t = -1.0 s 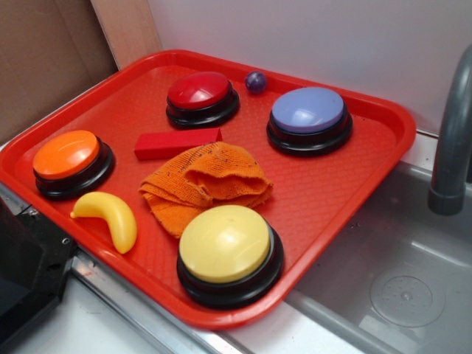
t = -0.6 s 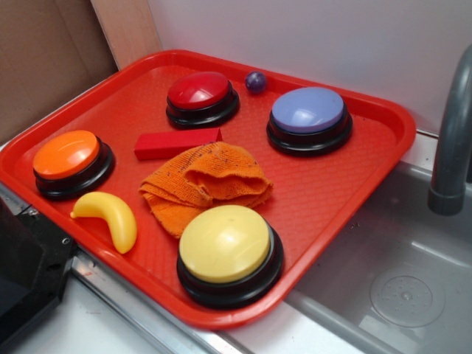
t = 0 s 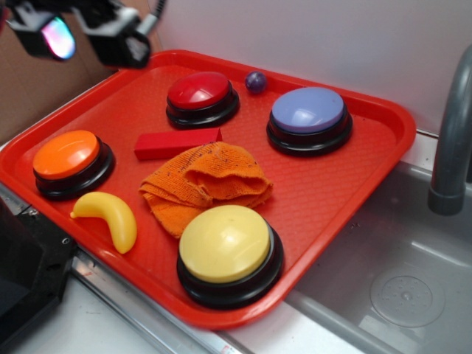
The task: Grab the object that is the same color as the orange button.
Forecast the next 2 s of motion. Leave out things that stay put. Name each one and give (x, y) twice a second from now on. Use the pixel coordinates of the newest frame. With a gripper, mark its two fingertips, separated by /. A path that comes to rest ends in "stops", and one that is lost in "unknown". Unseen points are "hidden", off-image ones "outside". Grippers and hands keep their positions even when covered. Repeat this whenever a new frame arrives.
orange cloth: (204, 184) (204, 185) (202, 186) (196, 190) (178, 149)
robot's right gripper: (72, 58)/(130, 62) (179, 128)/(240, 129) (212, 171)/(270, 175) (212, 175)/(254, 179) (202, 126)/(221, 130)

